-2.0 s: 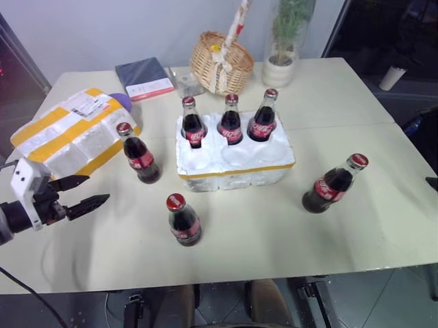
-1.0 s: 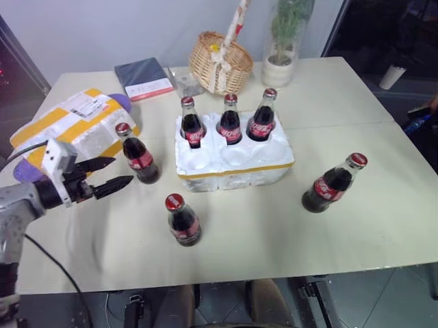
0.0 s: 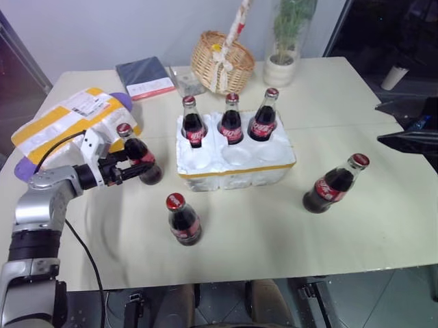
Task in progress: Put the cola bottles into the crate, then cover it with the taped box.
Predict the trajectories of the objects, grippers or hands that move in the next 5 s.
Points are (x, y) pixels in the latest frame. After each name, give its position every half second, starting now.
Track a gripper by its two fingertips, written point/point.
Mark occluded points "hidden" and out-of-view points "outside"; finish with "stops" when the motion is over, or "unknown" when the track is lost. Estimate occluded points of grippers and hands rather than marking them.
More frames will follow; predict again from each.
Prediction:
glass cola bottle: (140, 156) (153, 74) (196, 128) (199, 146) stops
glass cola bottle: (185, 221) (185, 221) (185, 221) (185, 221) (185, 221) (185, 221) (185, 221) (185, 221) (191, 211) (217, 164) (243, 118)
left gripper: (137, 151)/(154, 164) (159, 77)/(174, 93) (194, 124)/(206, 144) (201, 135)/(213, 165) (151, 115)/(157, 143) (151, 134)/(150, 167) (155, 150)/(148, 185) (156, 159)/(146, 195) (153, 157)/(144, 193) (158, 151)/(150, 186) (162, 145)/(155, 180)
right gripper: (374, 108)/(376, 138) (377, 118)/(376, 146) (381, 121)/(376, 148) (374, 122)/(368, 148) (344, 107)/(344, 144) (286, 146)/(287, 187) (243, 185)/(241, 224) (211, 199)/(207, 236) (196, 191)/(189, 225) (216, 152)/(209, 177) (236, 113)/(229, 129)

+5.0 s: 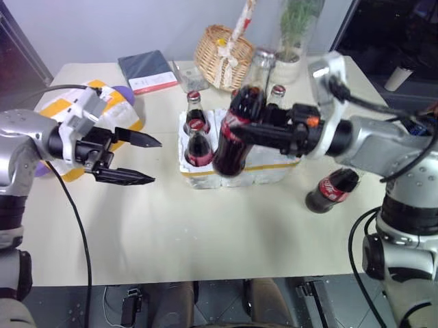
glass cola bottle: (243, 118) (244, 125) (240, 142) stops
glass cola bottle: (333, 186) (333, 186) (333, 186) (333, 186) (333, 186) (333, 186) (333, 186) (344, 183) (339, 89) (296, 109) (279, 132)
left gripper: (162, 145)/(155, 180) (159, 133)/(157, 167) (159, 127)/(160, 161) (169, 127)/(168, 159) (174, 127)/(169, 160) (189, 137)/(177, 176) (192, 140)/(181, 179) (193, 139)/(183, 178) (193, 134)/(185, 172) (187, 133)/(183, 170) (179, 135)/(177, 170)
right gripper: (236, 113)/(229, 129) (240, 122)/(232, 134) (234, 124)/(224, 145) (291, 107)/(270, 134) (408, 150)/(388, 172) (374, 200)/(351, 214) (353, 183)/(330, 193) (339, 176)/(319, 182) (326, 90)/(305, 99) (289, 108)/(271, 120) (273, 131)/(257, 142)

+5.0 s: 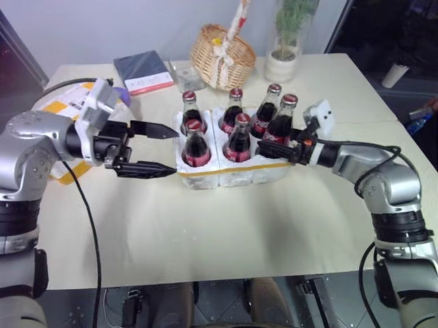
white foam box with yellow tape: (77, 135) (77, 135) (77, 135) (77, 135) (78, 133) (81, 129) (77, 119) (86, 63) (192, 27) (239, 96) (243, 119)
left gripper: (179, 135)/(177, 170) (169, 132)/(170, 167) (107, 130)/(127, 163) (24, 178)/(53, 196) (32, 164)/(49, 181) (44, 153)/(58, 173) (43, 145)/(56, 162) (31, 103)/(45, 119) (109, 63)/(119, 82) (164, 106)/(168, 123) (163, 112)/(168, 142)
right gripper: (273, 131)/(257, 142) (275, 128)/(256, 148) (353, 90)/(336, 119) (360, 99)/(348, 128) (357, 102)/(346, 134) (354, 112)/(347, 150) (356, 110)/(349, 147) (355, 113)/(345, 147) (349, 117)/(339, 149) (345, 118)/(334, 148) (340, 122)/(328, 153)

